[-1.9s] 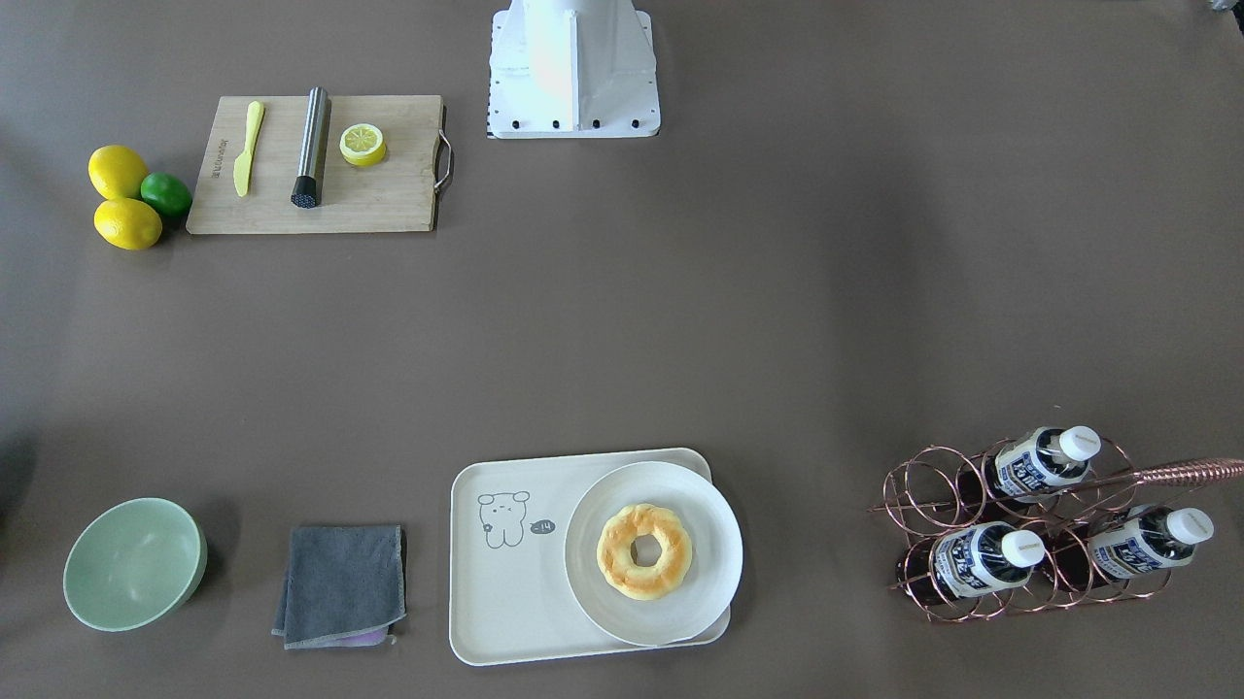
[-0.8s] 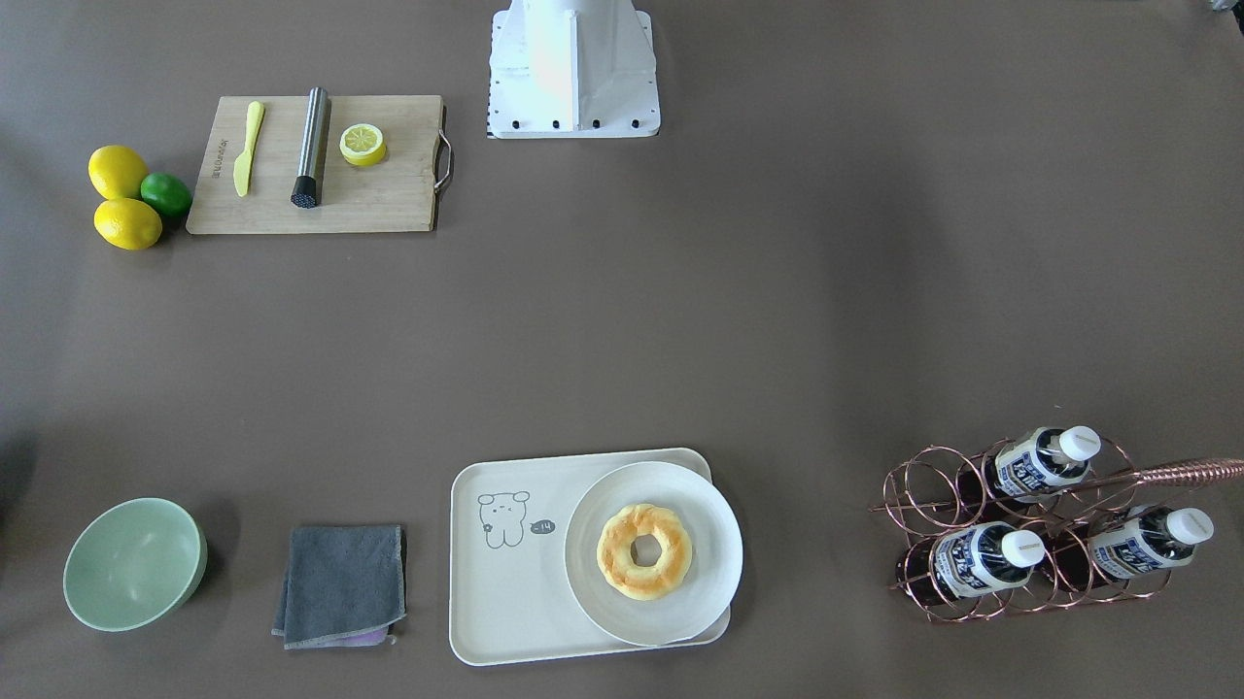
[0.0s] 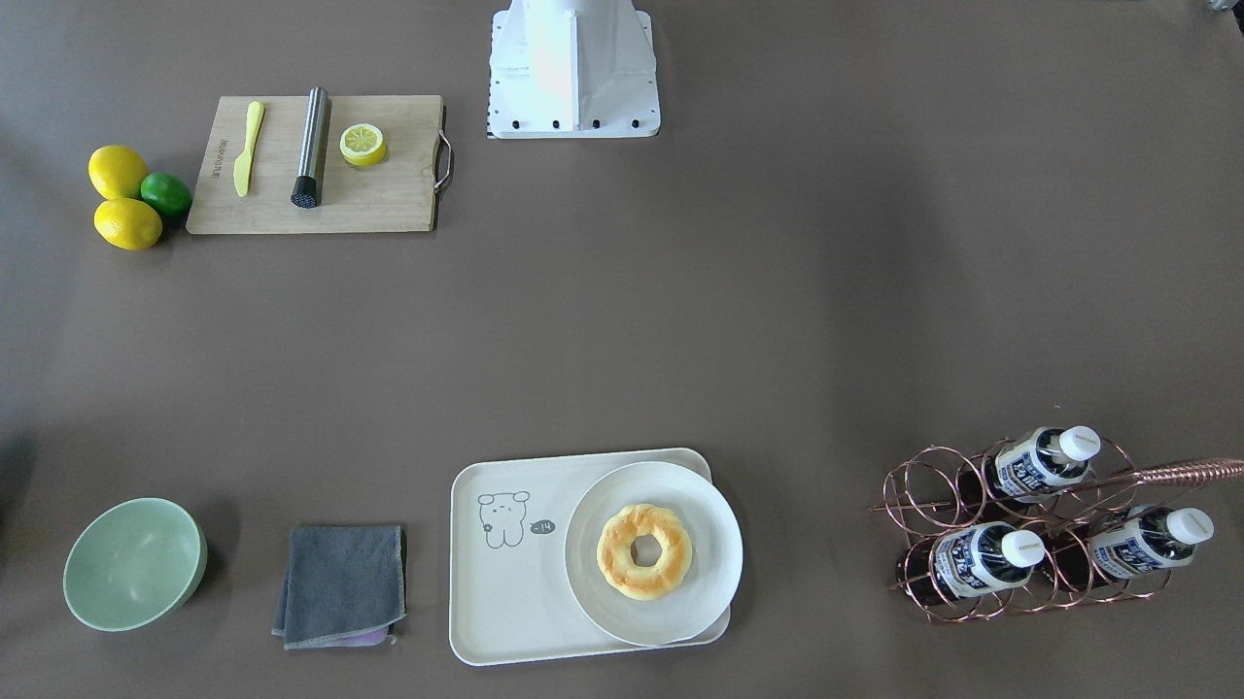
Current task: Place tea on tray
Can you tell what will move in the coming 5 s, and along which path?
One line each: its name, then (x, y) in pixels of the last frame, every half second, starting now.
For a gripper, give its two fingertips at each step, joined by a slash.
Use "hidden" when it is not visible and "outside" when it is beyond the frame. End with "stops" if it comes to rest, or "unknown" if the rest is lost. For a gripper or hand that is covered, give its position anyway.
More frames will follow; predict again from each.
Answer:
robot's left gripper: outside outside outside outside outside outside outside outside outside/(1205, 265) (1163, 314)/(1071, 310) (1092, 391)/(1004, 387)

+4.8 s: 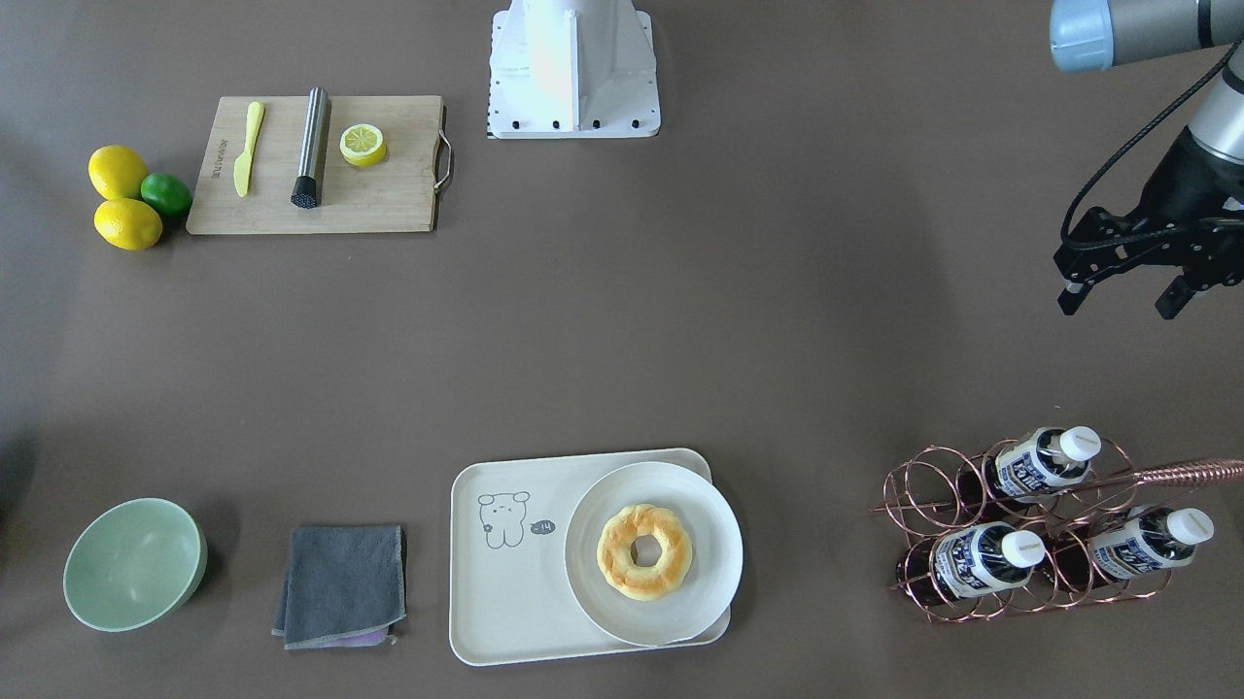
tea bottle with white cap: (1026, 468) (1026, 468) (1026, 468) (1026, 468) (1026, 468) (1026, 468) (1030, 466) (1052, 455) (1075, 444) (1093, 415) (1041, 367)
robot's left gripper: (1105, 354)/(1016, 349) (1092, 412)/(1004, 408) (1126, 429)/(1036, 424) (1123, 439)/(1039, 434) (1119, 447)/(1036, 442) (1117, 450)/(1036, 445) (1105, 451)/(1044, 448) (1091, 452)/(1058, 451) (1146, 445)/(1111, 443) (1184, 380)/(1144, 378) (1181, 332)/(1139, 331)

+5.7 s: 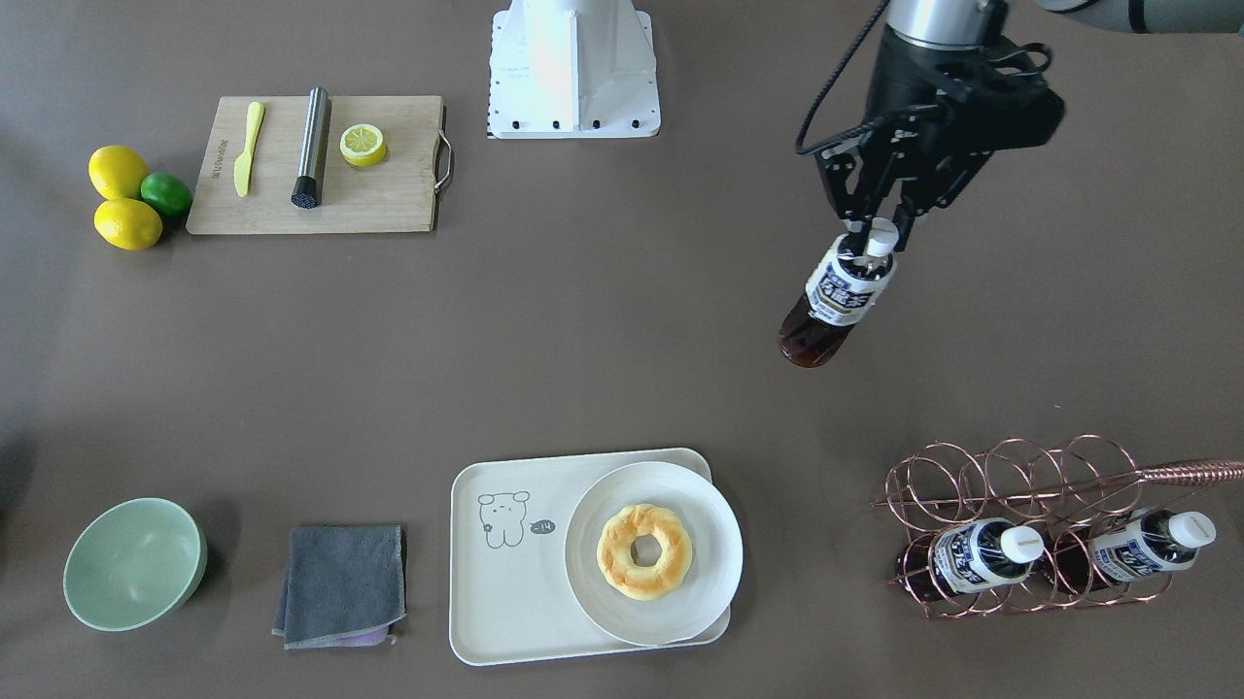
tea bottle with white cap: (838, 299) (726, 284) (613, 268) (586, 280) (579, 288) stops
robot's left gripper: (899, 250)/(863, 254) (714, 220)/(681, 226) (626, 216)/(594, 222) (594, 239)/(564, 244) (592, 243)/(563, 248) (594, 250)/(563, 255) (610, 243)/(543, 253) (672, 268)/(582, 275) (775, 315)/(685, 315) (897, 328)/(812, 336) (1145, 321)/(1051, 323)

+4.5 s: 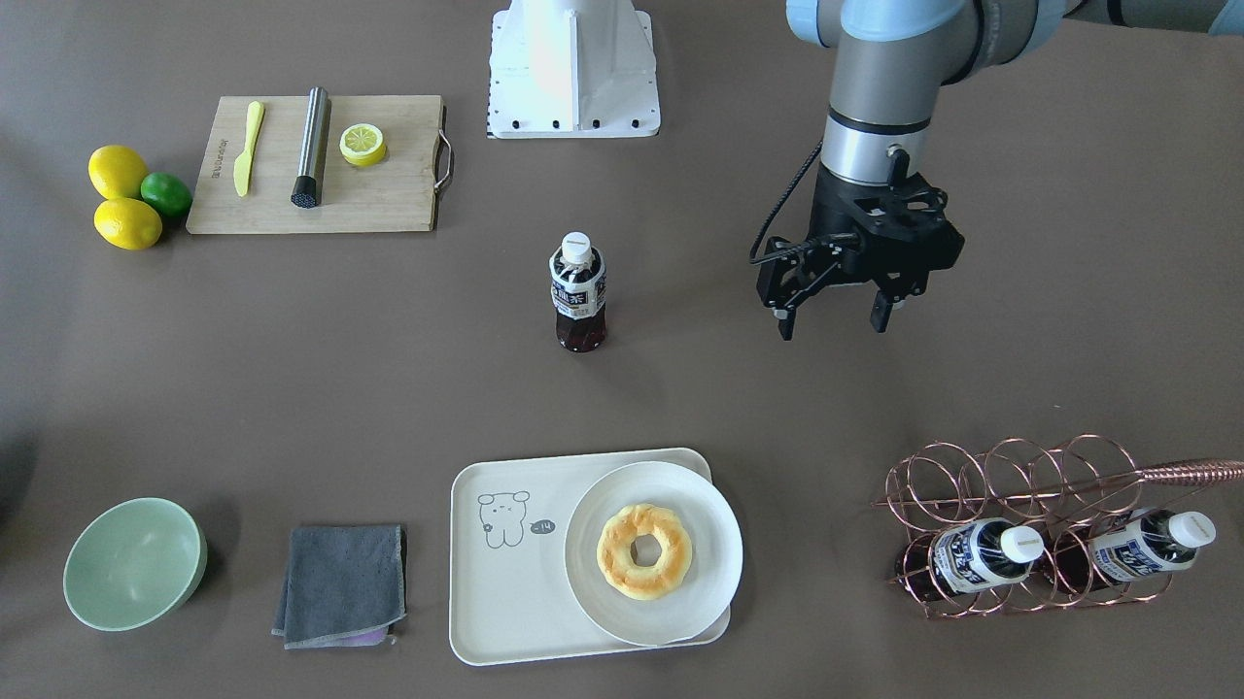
robot's left gripper: (903, 327)/(819, 336) (1159, 320)/(1064, 322) outside outside outside outside outside outside outside stops
robot's right gripper: outside outside outside outside (233, 261)/(140, 280) (434, 214)/(341, 230) (544, 198)/(453, 208) (589, 199)/(505, 209) (613, 231)/(532, 243) (611, 239)/(542, 248) (605, 246)/(548, 253)

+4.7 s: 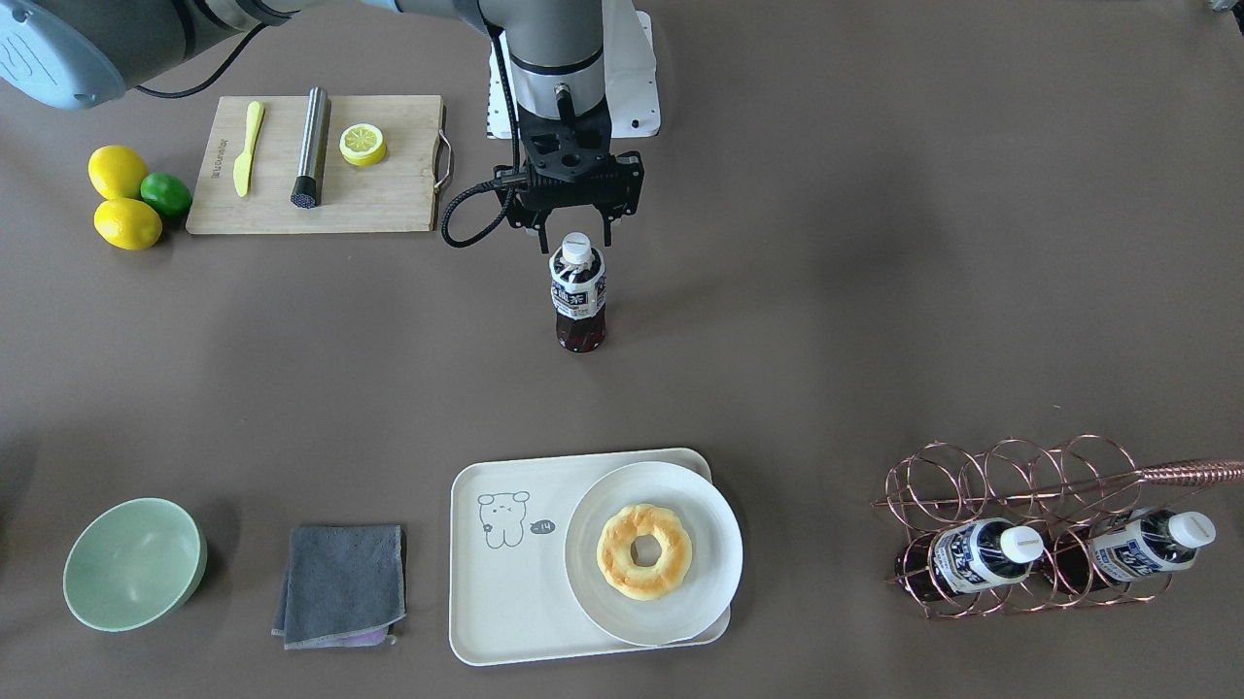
tea bottle with white cap: (577, 295) (577, 295) (577, 295) (585, 293) (561, 326) (516, 401) (494, 515) (488, 535) (484, 543) stops
robot's right gripper: (606, 242)/(546, 249) (605, 247)/(549, 253) (601, 249)/(552, 254) (600, 246)/(571, 250) (585, 255)/(553, 257) (525, 365)/(489, 366) (504, 492)/(465, 493) (493, 523)/(456, 524) (493, 526)/(456, 528) (493, 515)/(458, 517) (509, 506)/(441, 510)

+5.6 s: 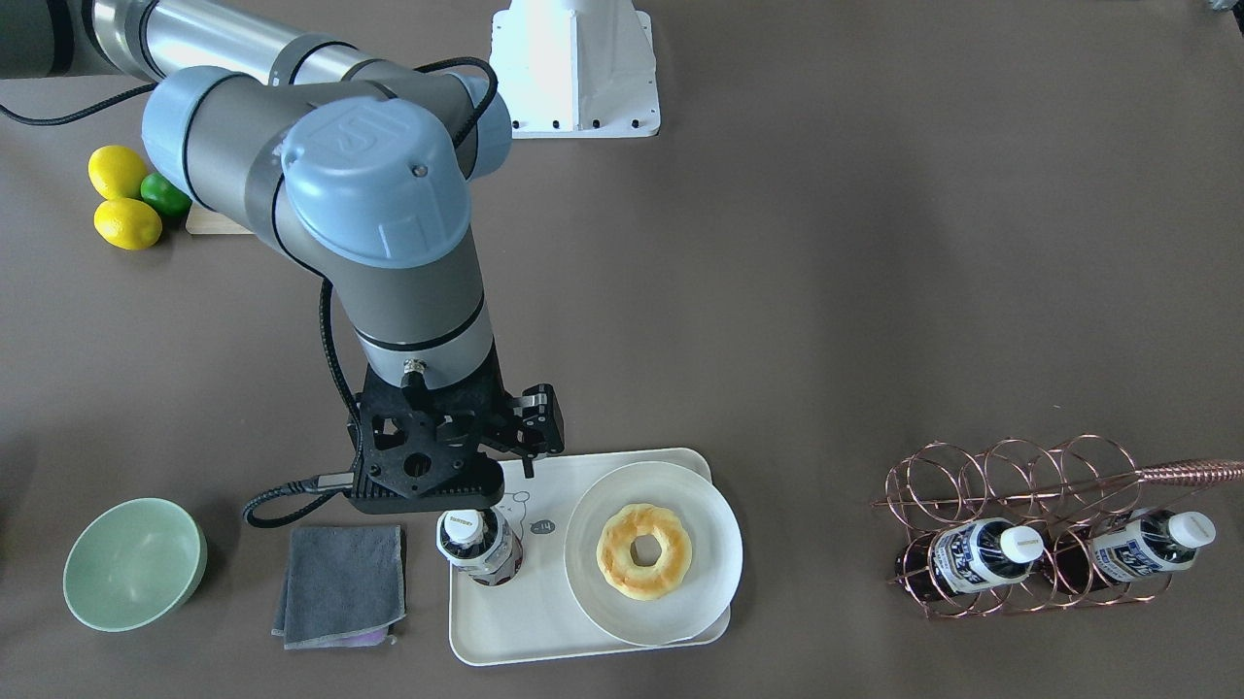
robot's right gripper: (525, 470)/(421, 476) (423, 324)/(305, 324) (136, 311)/(10, 314) outside outside outside outside outside stops

